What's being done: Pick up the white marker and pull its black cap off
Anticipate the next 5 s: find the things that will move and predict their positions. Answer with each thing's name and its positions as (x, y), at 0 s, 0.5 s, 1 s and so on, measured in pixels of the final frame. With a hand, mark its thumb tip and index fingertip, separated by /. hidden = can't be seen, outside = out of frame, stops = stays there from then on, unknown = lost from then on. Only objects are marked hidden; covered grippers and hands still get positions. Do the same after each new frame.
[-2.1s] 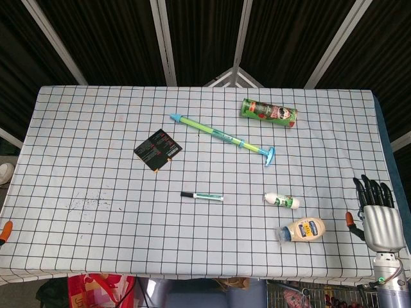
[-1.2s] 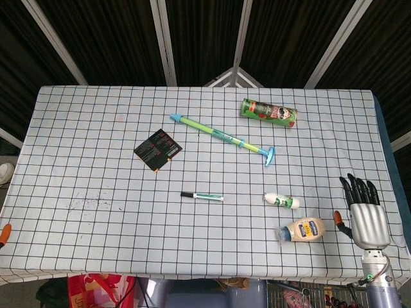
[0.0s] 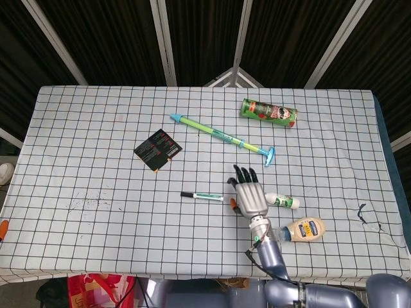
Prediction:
right robot hand: (232, 200)/(228, 182) (215, 202)/(211, 187) (215, 202)/(213, 191) (216, 203)/(214, 195) (214, 203)/(213, 196) (213, 204)/(211, 197) (214, 204)/(212, 197) (213, 204)/(211, 193) (212, 203)/(209, 193) (211, 203)/(209, 196) (210, 204)/(208, 197)

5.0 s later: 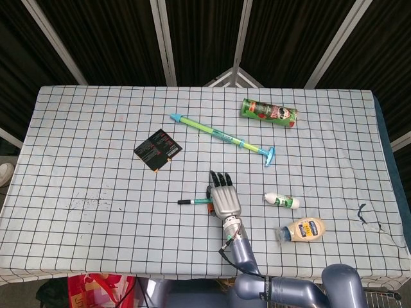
white marker with green label: (205, 201) (202, 201) (204, 197) (204, 193) (188, 191) (175, 191) (172, 190) (171, 190) (173, 190) stops
black marker cap: (184, 202) (181, 203) (181, 199) (180, 195) (163, 193) (150, 194) (146, 194) (146, 194) (147, 193) stops
left robot hand: outside outside (10, 220)/(6, 184) (49, 209)/(39, 174) (81, 206)/(79, 177) (96, 203)/(97, 182) (109, 200)/(110, 182) (127, 200)/(127, 184) (139, 199)/(140, 187) (143, 199)/(144, 189) (148, 198)/(147, 192)
right robot hand: (210, 204)/(208, 197) (207, 204)/(206, 197) (208, 201)/(207, 194) (209, 196)/(208, 189) (194, 194)/(193, 187) (182, 194)/(180, 186) (178, 193)/(176, 185) (178, 193)/(176, 185) (180, 193)/(178, 185) stops

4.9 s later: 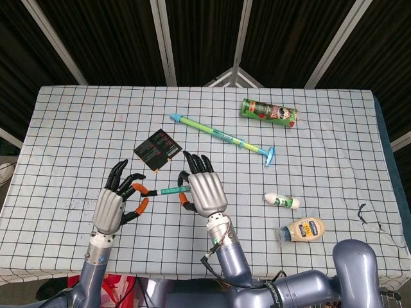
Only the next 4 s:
white marker with green label: (175, 190) (176, 189) (176, 189) (177, 189) (179, 188) (186, 187) (194, 191) (194, 199) (195, 197)
black marker cap: (149, 193) (150, 193) (150, 192) (149, 191) (144, 191) (126, 191) (109, 192) (111, 191) (113, 186)
left robot hand: (147, 198)/(147, 192) (149, 197)/(148, 190) (147, 196)/(148, 186) (146, 194)/(148, 187) (141, 194)/(143, 187) (123, 194)/(125, 188) (106, 196)/(107, 188) (108, 196)/(108, 184) (106, 200)/(95, 172)
right robot hand: (182, 193)/(180, 185) (182, 193)/(181, 185) (182, 192)/(181, 185) (183, 192)/(182, 185) (185, 191)/(184, 184) (192, 190)/(191, 183) (200, 194)/(198, 187) (200, 202)/(198, 195) (199, 207)/(198, 180)

